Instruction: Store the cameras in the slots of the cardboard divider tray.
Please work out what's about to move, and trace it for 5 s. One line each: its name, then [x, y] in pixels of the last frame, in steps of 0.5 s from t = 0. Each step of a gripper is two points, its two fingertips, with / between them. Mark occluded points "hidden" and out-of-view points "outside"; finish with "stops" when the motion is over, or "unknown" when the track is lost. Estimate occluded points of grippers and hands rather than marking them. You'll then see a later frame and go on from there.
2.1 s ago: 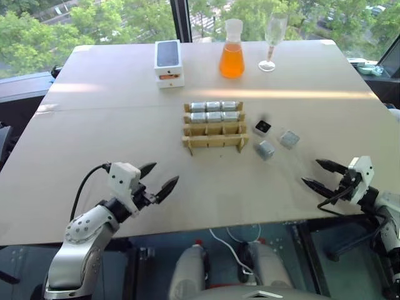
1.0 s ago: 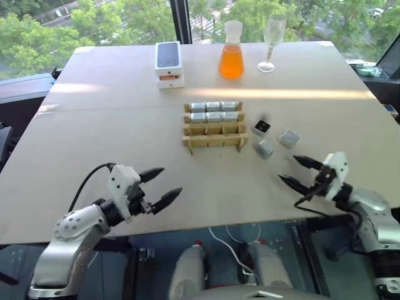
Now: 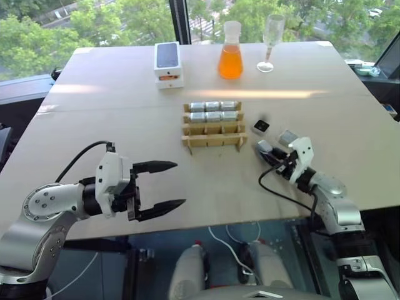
small silver cube camera: [264, 148] [236, 118] [191, 121] [185, 126] [184, 132] [185, 132] [185, 132] [185, 132] [186, 135] [187, 136] [190, 135]
cardboard divider tray: [214, 127] [207, 127] stops
left gripper: [177, 164]/[186, 200] [157, 156]/[173, 186] [135, 166]/[159, 189] [128, 166]/[158, 185] [121, 164]/[153, 182] [121, 165]/[154, 184] [122, 167]/[154, 185] [122, 167]/[154, 186] [122, 166]/[154, 185] [121, 163]/[154, 181] [129, 146]/[159, 164]
right gripper: [268, 147]/[259, 152] [237, 115]/[231, 124] [194, 113]/[189, 127] [189, 119]/[183, 133] [187, 124]/[184, 137] [187, 124]/[184, 137] [187, 124]/[185, 137] [187, 123]/[185, 140] [184, 117]/[185, 151] [187, 117]/[190, 149] [209, 116]/[204, 145]

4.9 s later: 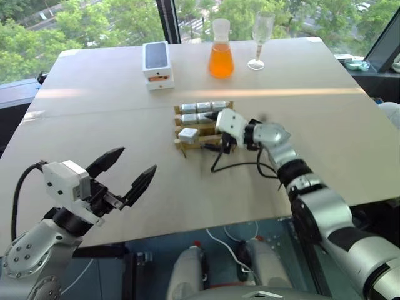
small silver cube camera: [189, 136] [194, 135] [197, 134] [196, 134] [195, 133] [196, 131] [196, 129] stops
cardboard divider tray: [206, 127] [212, 127] [215, 127] stops
left gripper: [124, 148]/[156, 165] [145, 141]/[171, 160] [169, 121]/[182, 146] [189, 120]/[191, 146] [199, 124]/[196, 148] [200, 124]/[197, 140] [200, 123]/[198, 134] [199, 122]/[197, 133] [198, 121]/[196, 132] [198, 120]/[197, 131] [200, 116]/[200, 134]
right gripper: [205, 116]/[201, 146] [225, 116]/[213, 142] [276, 144]/[260, 168] [289, 158]/[272, 183] [286, 159]/[268, 185] [285, 155]/[267, 181] [285, 153]/[266, 179] [282, 156]/[263, 181] [280, 158]/[261, 183] [278, 160]/[258, 184] [278, 161]/[258, 185]

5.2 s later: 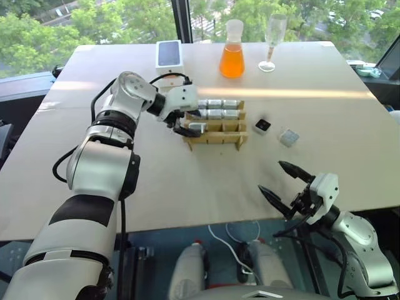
small silver cube camera: [198, 128] [198, 127] [198, 127] [197, 125] [195, 122] [194, 119] [193, 117] [193, 119] stops
left gripper: [201, 115]/[201, 135] [202, 108]/[201, 135] [202, 109]/[201, 136] [201, 107]/[200, 135] [199, 108]/[200, 129] [200, 113]/[201, 124] [199, 111]/[197, 122] [199, 113]/[198, 124] [184, 109]/[188, 124] [165, 105]/[176, 124] [147, 105]/[166, 125]
right gripper: [279, 161]/[258, 185] [278, 160]/[257, 184] [277, 158]/[257, 183] [277, 158]/[256, 182] [277, 157]/[257, 182] [276, 156]/[256, 181] [276, 157]/[256, 181] [277, 158]/[256, 182] [276, 156]/[256, 181] [275, 153]/[255, 179] [273, 151]/[255, 177]

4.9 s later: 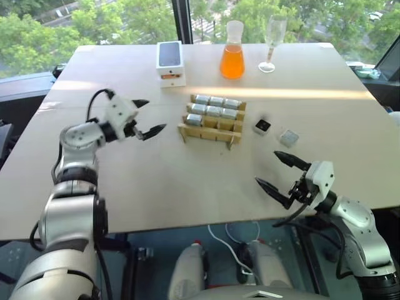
small silver cube camera: [289, 138] [288, 139] [289, 140] [287, 139] [288, 139] [290, 139] [277, 134] [243, 140] [216, 155] [211, 155] [205, 138]
left gripper: [149, 101]/[166, 124] [138, 118]/[164, 125] [140, 148]/[164, 156] [156, 144]/[181, 152] [179, 159]/[199, 184] [176, 157]/[196, 186] [174, 154]/[194, 180] [185, 143]/[203, 163] [207, 135]/[219, 152] [212, 142]/[218, 157] [207, 127]/[212, 140]
right gripper: [274, 151]/[255, 178] [269, 148]/[254, 174] [312, 149]/[292, 166] [282, 149]/[266, 167] [303, 126]/[286, 141] [296, 133]/[281, 146] [281, 127]/[274, 141] [242, 129]/[243, 147] [211, 145]/[218, 161] [205, 143]/[215, 162] [220, 142]/[224, 169]

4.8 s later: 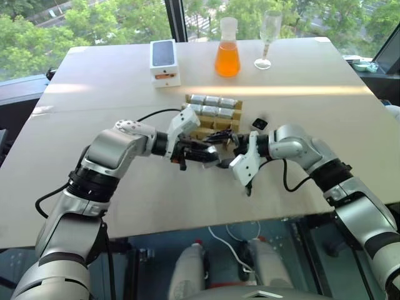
small silver cube camera: [211, 157] [197, 111] [204, 116] [209, 118] [211, 118] [211, 121] stops
left gripper: [214, 146]/[217, 157] [196, 99]/[204, 114] [207, 108]/[211, 121] [213, 112]/[216, 125] [215, 113]/[219, 126] [216, 115]/[218, 127] [217, 113]/[217, 129] [210, 98]/[209, 125] [178, 98]/[188, 127] [140, 155]/[163, 167] [152, 156]/[174, 173]
right gripper: [203, 140]/[216, 165] [244, 144]/[236, 175] [256, 154]/[240, 179] [261, 156]/[241, 179] [263, 155]/[243, 178] [264, 155]/[244, 177] [264, 154]/[244, 177] [263, 153]/[243, 176] [262, 149]/[243, 172] [269, 136]/[252, 155] [264, 130]/[251, 146]

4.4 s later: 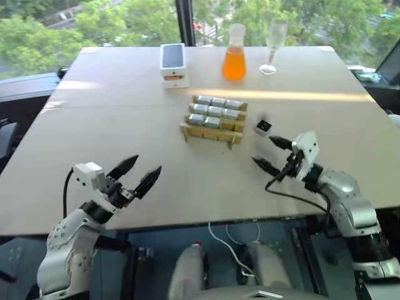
small silver cube camera: [197, 119] [194, 120] [191, 121] [191, 121] [187, 121] [187, 118] hidden hidden [190, 119] [189, 120] [183, 121]
small silver cube camera: [212, 122] [210, 123] [207, 124] [207, 124] [204, 124] [203, 122] hidden hidden [206, 122] [206, 122] [200, 123]
silver cube camera with black face: [263, 127] [260, 127] [256, 127] [254, 123] [228, 126] [217, 130] [220, 126] [223, 121] [224, 121] [223, 125] [217, 127]
cardboard divider tray: [214, 121] [212, 122] [209, 122] [209, 122] [206, 122] [205, 121] [209, 120] [210, 120] [209, 120] [209, 121] [202, 122]
left gripper: [138, 155]/[161, 166] [150, 155]/[172, 172] [162, 156]/[183, 179] [173, 150]/[192, 176] [200, 113]/[207, 132] [214, 119]/[216, 138] [218, 120]/[219, 135] [224, 118]/[225, 131] [230, 114]/[231, 129] [232, 104]/[230, 130] [161, 109]/[172, 129]
right gripper: [269, 137]/[252, 157] [265, 132]/[251, 148] [261, 126]/[251, 139] [258, 118]/[251, 130] [228, 114]/[233, 134] [217, 120]/[225, 137] [220, 128]/[226, 154] [234, 141]/[229, 169] [257, 151]/[235, 173] [260, 149]/[237, 171] [278, 149]/[257, 169]

